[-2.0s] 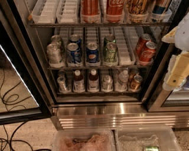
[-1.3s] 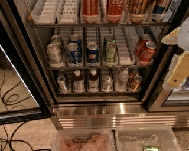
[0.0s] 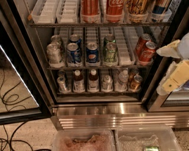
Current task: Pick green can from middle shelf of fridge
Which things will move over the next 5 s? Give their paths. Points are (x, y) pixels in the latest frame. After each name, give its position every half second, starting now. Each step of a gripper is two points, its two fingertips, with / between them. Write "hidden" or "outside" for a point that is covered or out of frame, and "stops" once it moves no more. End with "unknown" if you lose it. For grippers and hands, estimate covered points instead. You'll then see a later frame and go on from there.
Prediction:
robot gripper with yellow fingers: (157, 52)/(160, 93) (156, 57)/(149, 88) (154, 63)/(137, 79) (151, 64)/(134, 78) (141, 65)/(123, 73) (131, 65)/(115, 70) (126, 67)/(113, 72) (112, 73)/(100, 78) (112, 75)/(102, 79) (104, 75)/(96, 78) (101, 75)/(94, 77)

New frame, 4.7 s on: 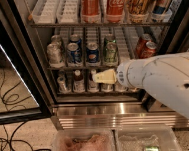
robot gripper with yellow fingers: (101, 75)/(93, 78) (101, 75)/(94, 77) (101, 74)/(95, 75) (101, 74)/(95, 74) (100, 75)/(94, 75) (96, 74)/(92, 74) (95, 75)/(91, 74) (95, 76)/(91, 75) (104, 74)/(104, 71) (114, 70)/(118, 66) (118, 67)/(121, 62)

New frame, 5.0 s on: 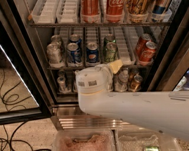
robot gripper with yellow fingers: (118, 67)/(121, 62) (108, 67)/(111, 62) (98, 67)/(100, 63) (91, 67)/(93, 63) (94, 66)/(96, 62) (98, 65)/(101, 61) (101, 65)/(104, 61) (106, 67)/(109, 64) (114, 71)/(117, 68) (118, 73)/(122, 71) (119, 73)/(122, 71)

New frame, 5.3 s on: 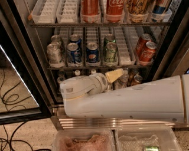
robot gripper with yellow fingers: (119, 73)/(123, 71) (119, 73)/(123, 71) (121, 73)/(125, 70) (121, 72)/(126, 69) (115, 70)/(118, 66) (106, 67)/(109, 63) (102, 65)/(104, 61) (101, 63)/(103, 59) (100, 62)/(102, 58) (113, 57)/(117, 51) (118, 55)/(122, 49)

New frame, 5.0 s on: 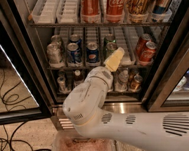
robot gripper with yellow fingers: (118, 55)/(122, 49) (119, 55)/(124, 49) (122, 55)/(127, 49) (125, 55)/(131, 50) (128, 56)/(134, 50) (138, 60)/(145, 56) (141, 60)/(149, 57) (139, 58)/(146, 54) (137, 56)/(143, 51) (136, 55)/(142, 50) (133, 54)/(138, 48)

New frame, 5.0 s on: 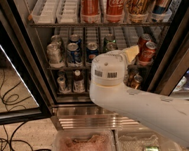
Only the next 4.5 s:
robot gripper with yellow fingers: (133, 54)/(138, 48) (132, 51)/(137, 46) (131, 49)/(135, 44) (130, 49)/(134, 44) (128, 48)/(130, 45) (128, 49)/(130, 46) (128, 50)/(130, 48) (127, 50)/(129, 47) (123, 48)/(126, 45) (125, 47)/(127, 44)

